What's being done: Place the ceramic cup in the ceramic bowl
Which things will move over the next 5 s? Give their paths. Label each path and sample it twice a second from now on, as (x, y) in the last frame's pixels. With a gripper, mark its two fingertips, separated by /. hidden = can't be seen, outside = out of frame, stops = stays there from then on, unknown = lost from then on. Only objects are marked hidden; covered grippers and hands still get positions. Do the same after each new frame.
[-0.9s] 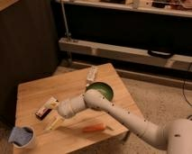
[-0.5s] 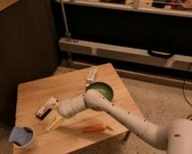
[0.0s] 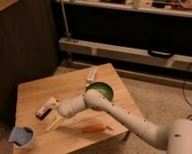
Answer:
white ceramic cup: (25, 138) (25, 138) (25, 138) (25, 138) (25, 138) (25, 138) (25, 138) (22, 136) (23, 133) (31, 116) (53, 104)
blue sponge: (20, 136) (20, 136) (20, 136) (20, 136) (20, 136) (20, 136) (20, 136) (17, 134) (18, 130) (26, 114) (49, 101)
robot's right gripper: (45, 110)/(45, 133) (45, 110)/(45, 133) (42, 111)/(42, 136) (40, 116)/(40, 141) (35, 122)/(36, 147) (30, 130)/outside (26, 131)/outside (22, 134)/(22, 147) (25, 136)/(25, 137) (34, 121)/(34, 122) (60, 100)/(60, 101)

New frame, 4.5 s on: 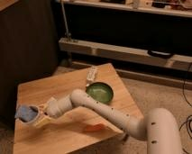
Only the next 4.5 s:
white ceramic cup: (31, 116) (53, 104) (76, 93) (95, 89) (99, 94) (97, 88) (98, 84) (96, 89) (97, 92) (97, 94)
blue sponge: (26, 114) (49, 101) (71, 88) (91, 82) (96, 86) (93, 80) (95, 76) (92, 81) (92, 85) (93, 89)
robot's right gripper: (34, 121)/(34, 122) (60, 100)/(60, 101) (81, 92)/(81, 93) (98, 93)/(98, 94) (98, 96)/(98, 97) (97, 90)/(97, 91) (98, 87)/(97, 88) (96, 92)/(95, 93) (98, 92)/(94, 100) (100, 91)/(94, 106)

